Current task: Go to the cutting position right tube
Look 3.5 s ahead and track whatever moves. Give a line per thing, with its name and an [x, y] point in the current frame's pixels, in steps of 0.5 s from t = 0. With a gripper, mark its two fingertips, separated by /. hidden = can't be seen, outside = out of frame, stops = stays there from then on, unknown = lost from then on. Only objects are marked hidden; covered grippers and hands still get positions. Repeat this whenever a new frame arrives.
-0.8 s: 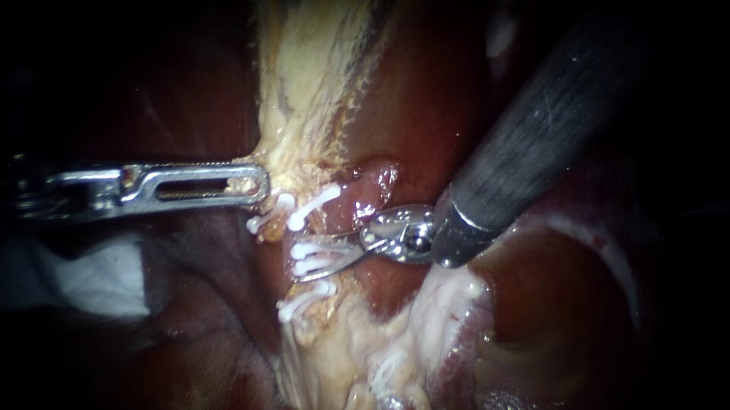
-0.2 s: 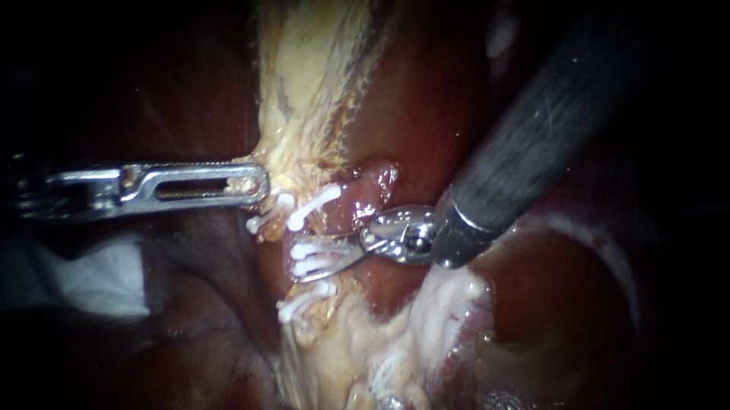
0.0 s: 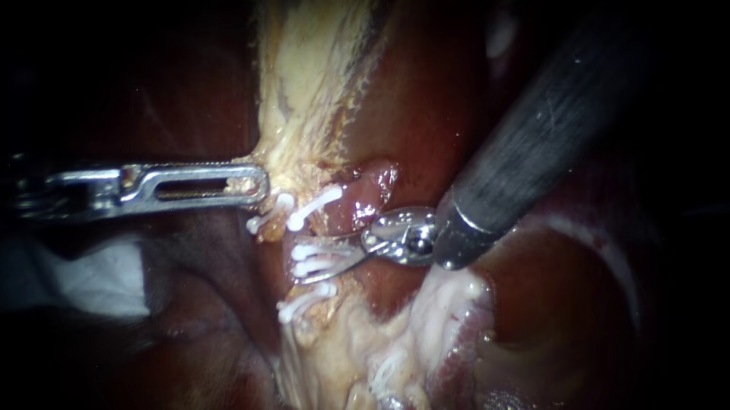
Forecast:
right gripper: [294, 282]/[295, 238] [334, 273]/[325, 229] [333, 270]/[324, 226] [327, 269]/[320, 225] [307, 276]/[301, 233] [292, 281]/[288, 238] [272, 283]/[269, 238] [255, 288]/[253, 243]

